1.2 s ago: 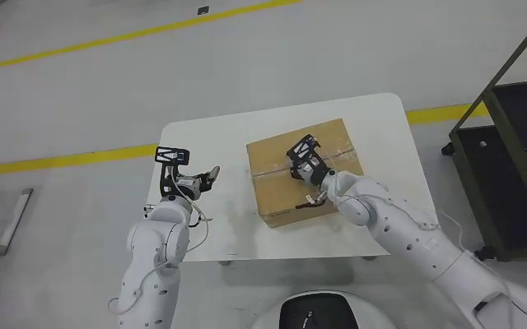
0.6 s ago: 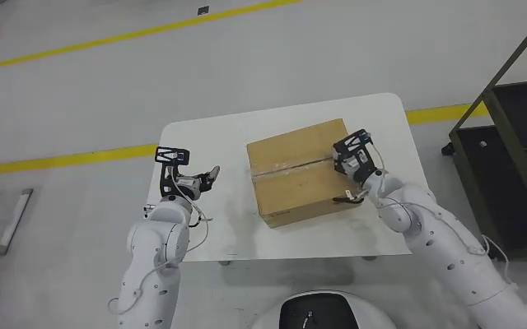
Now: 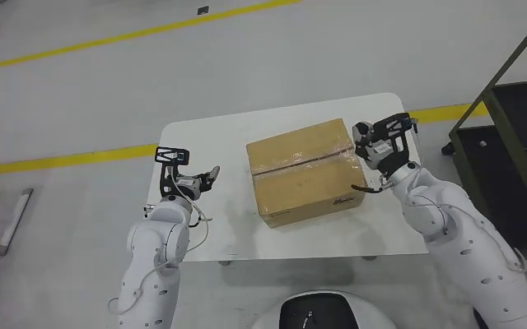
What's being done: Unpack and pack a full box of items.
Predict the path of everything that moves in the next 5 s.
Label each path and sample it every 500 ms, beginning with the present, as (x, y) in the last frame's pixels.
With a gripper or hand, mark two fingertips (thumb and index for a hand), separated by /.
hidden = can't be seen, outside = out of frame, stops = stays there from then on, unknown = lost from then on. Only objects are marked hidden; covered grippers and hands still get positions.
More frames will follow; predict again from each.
taped cardboard box: (306, 172) (306, 172) (306, 172) (306, 172) (291, 176) stops
robot's right gripper: (353, 128)/(353, 127) (265, 163)/(265, 163) (310, 150)/(310, 150) (386, 127)/(386, 127) (341, 156)/(342, 156) (391, 131)/(392, 131) (416, 144)/(416, 144) (430, 154)/(431, 154) (412, 165)/(462, 153) stops

